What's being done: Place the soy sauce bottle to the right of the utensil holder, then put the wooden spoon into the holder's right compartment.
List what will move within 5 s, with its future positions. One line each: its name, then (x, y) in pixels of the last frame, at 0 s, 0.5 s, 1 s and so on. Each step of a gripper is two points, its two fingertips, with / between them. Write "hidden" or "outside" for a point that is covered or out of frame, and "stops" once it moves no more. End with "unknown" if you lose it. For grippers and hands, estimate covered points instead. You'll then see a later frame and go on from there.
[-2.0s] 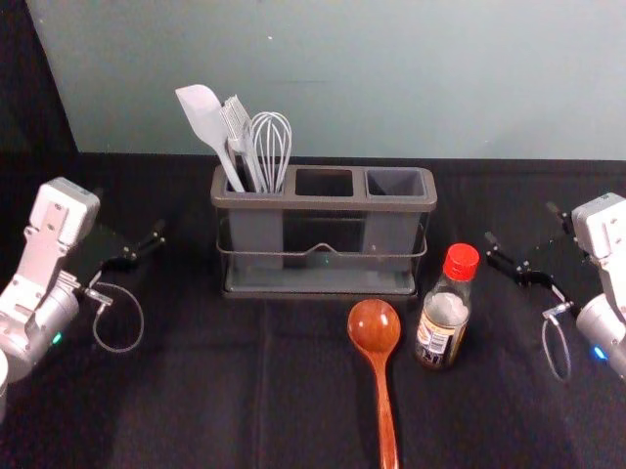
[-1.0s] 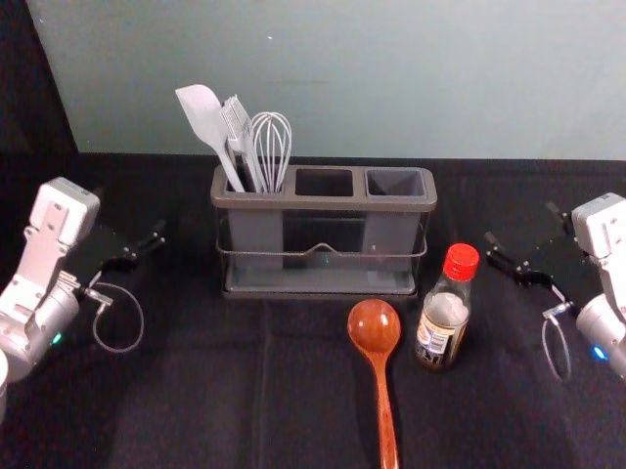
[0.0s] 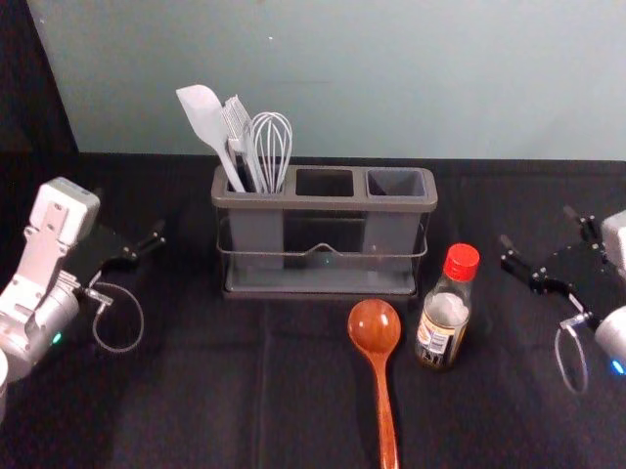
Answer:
soy sauce bottle with red cap: (446, 310) (446, 310) (446, 310) (446, 310) (446, 310) (446, 310) (446, 310) (446, 310) (447, 310) (453, 306) (472, 295)
robot's right gripper: (504, 243)/(564, 215) (517, 273)/(578, 243) (502, 297)/(561, 263) (466, 301)/(520, 262) (436, 288)/(486, 248) (420, 279)/(469, 239) (419, 276)/(468, 237) (418, 276)/(466, 238) (428, 265)/(456, 243) (437, 261)/(456, 246) (463, 241)/(484, 226)

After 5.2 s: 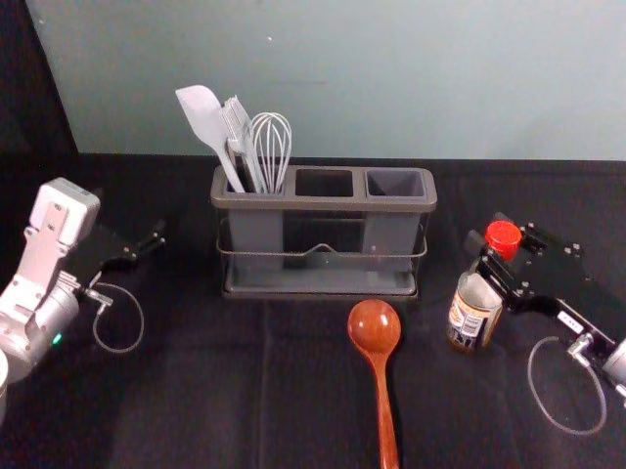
soy sauce bottle with red cap: (482, 290) (483, 285) (484, 279) (481, 263) (474, 249) (465, 238) (461, 234) (461, 233) (456, 232) stops
robot's right gripper: (471, 240)/(492, 225) (472, 240)/(493, 225) (474, 234)/(494, 219) (468, 216)/(486, 201) (462, 202)/(479, 187) (452, 191)/(469, 178) (449, 188)/(466, 175) (451, 186)/(468, 174) (448, 181)/(465, 168) (439, 176)/(477, 149) (444, 161)/(490, 128)

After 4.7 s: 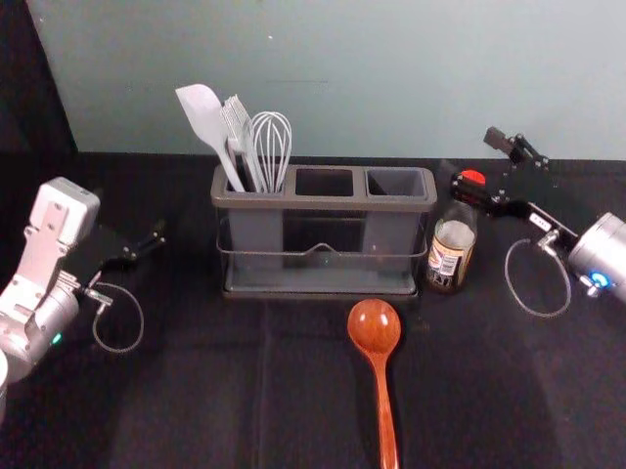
robot's right gripper: (442, 168)/(486, 136) (443, 162)/(490, 127) (432, 196)/(479, 154) (414, 256)/(460, 206) (401, 293)/(446, 246) (401, 291)/(446, 244) (399, 290)/(445, 245) (382, 349)/(431, 316) (376, 365)/(425, 335) (373, 359)/(424, 330) (362, 353)/(413, 324)

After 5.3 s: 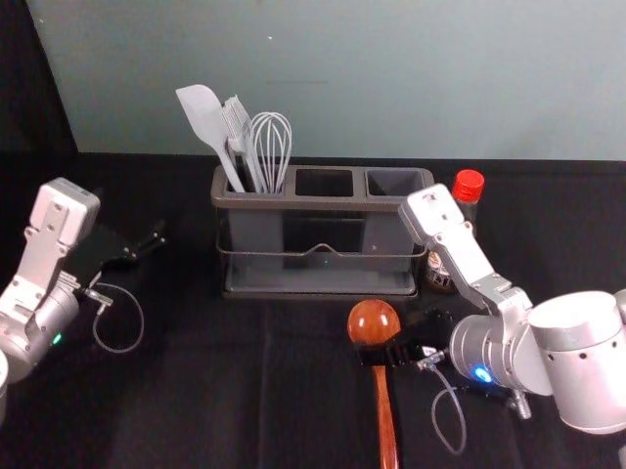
wooden spoon: (379, 375) (379, 375) (379, 375) (379, 375) (379, 375) (379, 375) (380, 375) (385, 375) (389, 373) (397, 364) (405, 355)
robot's right gripper: (360, 351)/(411, 321) (353, 348)/(405, 319) (350, 344)/(402, 316) (345, 341)/(397, 313) (343, 339)/(395, 311) (342, 338)/(393, 310) (342, 335)/(391, 309) (350, 333)/(393, 310) (351, 331)/(395, 306) (363, 333)/(407, 307) (372, 318)/(418, 291)

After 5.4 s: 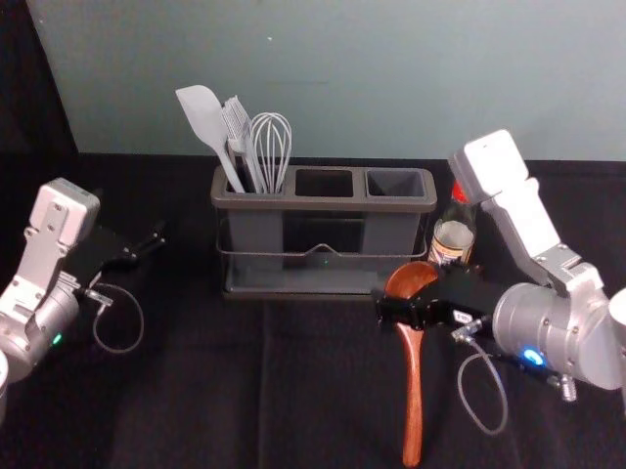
wooden spoon: (412, 348) (417, 312) (421, 282) (422, 278) (422, 278) (433, 234) (452, 163) (463, 106) (448, 78) (431, 75) (416, 76)
robot's right gripper: (378, 298)/(426, 270) (388, 265)/(439, 235) (388, 234)/(443, 199) (390, 235)/(444, 200) (389, 235)/(444, 200) (398, 206)/(455, 167) (421, 119)/(487, 69) (429, 62)/(496, 9) (412, 31)/outside (391, 24)/outside (382, 39)/outside

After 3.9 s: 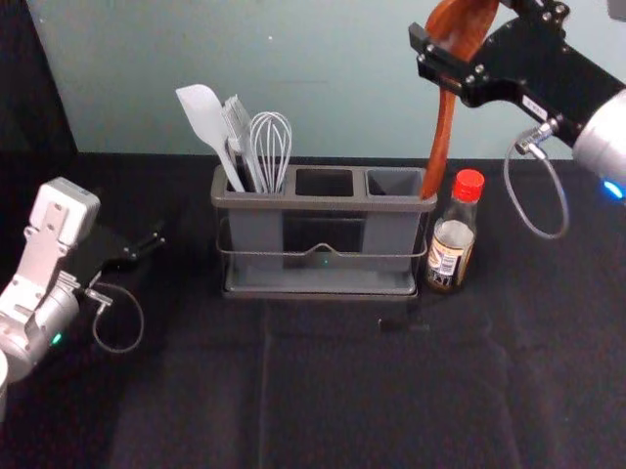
wooden spoon: (451, 78) (434, 75) (418, 72) (412, 91) (408, 118) (405, 145) (402, 163) (397, 177) (384, 183) (380, 184) (379, 185)
robot's right gripper: (415, 37)/outside (394, 23)/outside (384, 35)/outside (380, 53)/(436, 8) (376, 83)/(429, 40) (372, 109)/(422, 66) (371, 127)/(420, 86) (369, 141)/(417, 99) (373, 135)/(433, 86) (398, 147)/(464, 99) (483, 163)/(566, 126)

